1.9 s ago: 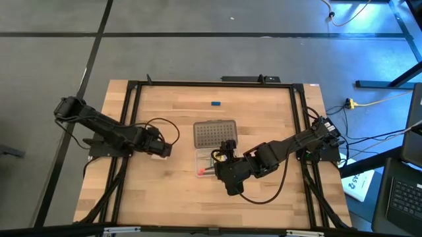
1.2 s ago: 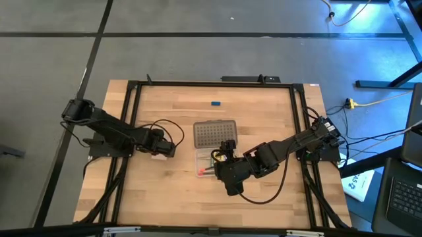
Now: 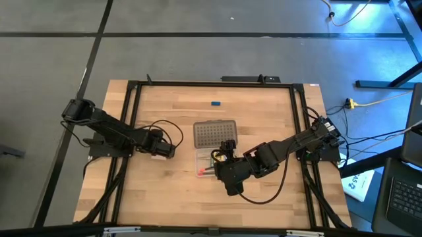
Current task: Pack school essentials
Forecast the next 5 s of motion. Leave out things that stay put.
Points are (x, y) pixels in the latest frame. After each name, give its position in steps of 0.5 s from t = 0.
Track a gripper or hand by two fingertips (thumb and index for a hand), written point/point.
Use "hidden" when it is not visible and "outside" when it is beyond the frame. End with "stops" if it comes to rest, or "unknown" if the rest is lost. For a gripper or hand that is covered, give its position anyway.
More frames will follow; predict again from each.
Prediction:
pink sticky note pad: (160, 153) (160, 153) (160, 153) (162, 153) hidden hidden hidden (206, 158) stops
robot's left gripper: (153, 149)/(168, 151) (153, 149)/(167, 152) (154, 149)/(167, 152) (157, 148)/(169, 153) (172, 148)/(182, 158) (181, 151)/(186, 165) (201, 154)/(203, 170) (205, 151)/(207, 166) stops

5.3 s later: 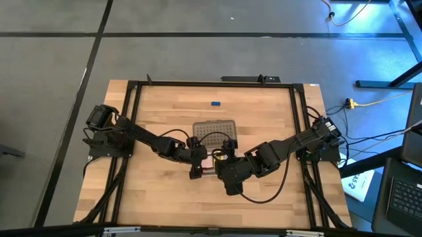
robot's left gripper: (204, 152)/(206, 168) (197, 147)/(199, 164) (186, 137)/(191, 153) (183, 140)/(188, 157) stops
robot's right gripper: (219, 177)/(218, 156) (218, 178)/(216, 157) (216, 178)/(214, 157) (229, 159)/(232, 141) (246, 141)/(254, 127) (237, 149)/(244, 135) (230, 147)/(236, 133) (226, 125)/(229, 111) (223, 112)/(229, 100) (217, 103)/(224, 90) (218, 102)/(226, 89)

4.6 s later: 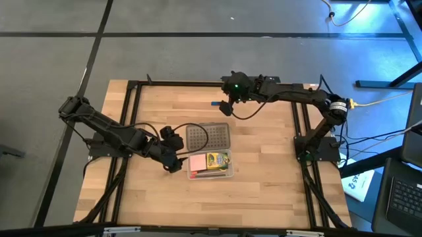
human hand: outside outside outside (240, 236)/(243, 232) (239, 233)/(242, 225) (240, 230)/(241, 221) (240, 228)/(241, 219) (240, 229)/(241, 221) (240, 230)/(241, 223) (240, 230)/(241, 224) (239, 235)/(241, 230)
robot's right gripper: (217, 103)/(224, 90) (218, 102)/(226, 89) (219, 104)/(224, 93) (219, 109)/(220, 100) stops

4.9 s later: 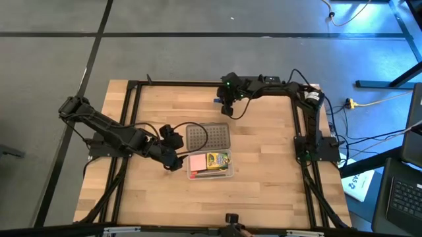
small blue eraser: (218, 101) (212, 111) (208, 135) (201, 159) (198, 161) stops
robot's left gripper: (182, 138)/(188, 155) (182, 137)/(187, 155) (181, 137)/(186, 154) (180, 139)/(185, 157) (180, 142)/(184, 160) (180, 142)/(184, 160) (179, 143)/(184, 160) (177, 147)/(187, 159) (176, 153)/(188, 162) stops
robot's right gripper: (219, 102)/(219, 100) (214, 110)/(214, 107) (210, 138)/(210, 135) (201, 163)/(201, 160) (199, 164)/(199, 161) (199, 162)/(199, 159) (199, 165)/(199, 158) (209, 151)/(209, 143) (227, 132)/(229, 124) (232, 118)/(236, 111) (232, 121)/(235, 115)

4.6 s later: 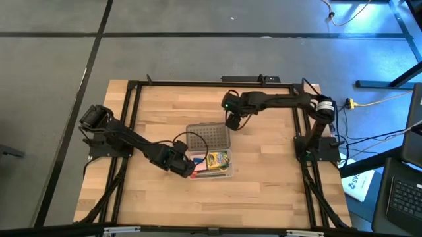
translucent gray pencil case: (209, 151) (208, 151) (208, 152) (207, 153) (207, 153) (206, 153) (206, 152) (205, 152) (204, 152) (202, 153) (200, 153)
robot's right gripper: (233, 117)/(237, 110) (231, 122)/(234, 116) (230, 125)/(232, 119) (227, 129)/(228, 122) (227, 128)/(229, 122) (225, 127)/(226, 121) (223, 126)/(225, 120) (222, 127)/(224, 120) (219, 128)/(220, 122) (217, 132)/(217, 126) (216, 134)/(215, 128)

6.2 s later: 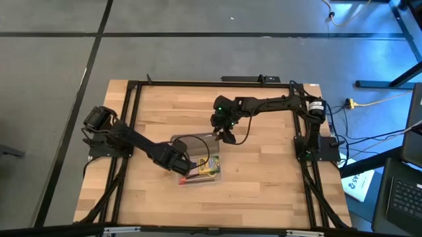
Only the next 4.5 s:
pink sticky note pad: (190, 167) (192, 170) (193, 173) (192, 175) (192, 175) (192, 175) hidden hidden hidden hidden
translucent gray pencil case: (197, 159) (199, 162) (200, 165) (200, 168) (200, 171) (199, 177) stops
yellow crayon box: (208, 165) (211, 169) (212, 173) (212, 175) (211, 176) (211, 176) hidden hidden hidden hidden
robot's left gripper: (174, 152)/(187, 162) (177, 155)/(188, 167) (174, 153)/(185, 166) (173, 158)/(183, 171) (168, 158)/(177, 172) (159, 164)/(169, 178) (162, 168)/(170, 183) (174, 172)/(177, 191) (180, 171)/(182, 189) (180, 171)/(183, 189)
robot's right gripper: (215, 141)/(213, 134) (214, 140)/(212, 133) (214, 144)/(211, 137) (214, 149)/(211, 143) (214, 152)/(210, 145) (213, 163)/(209, 156) (214, 172)/(211, 164) (213, 176)/(213, 168) (215, 179)/(214, 174) (213, 183)/(213, 179)

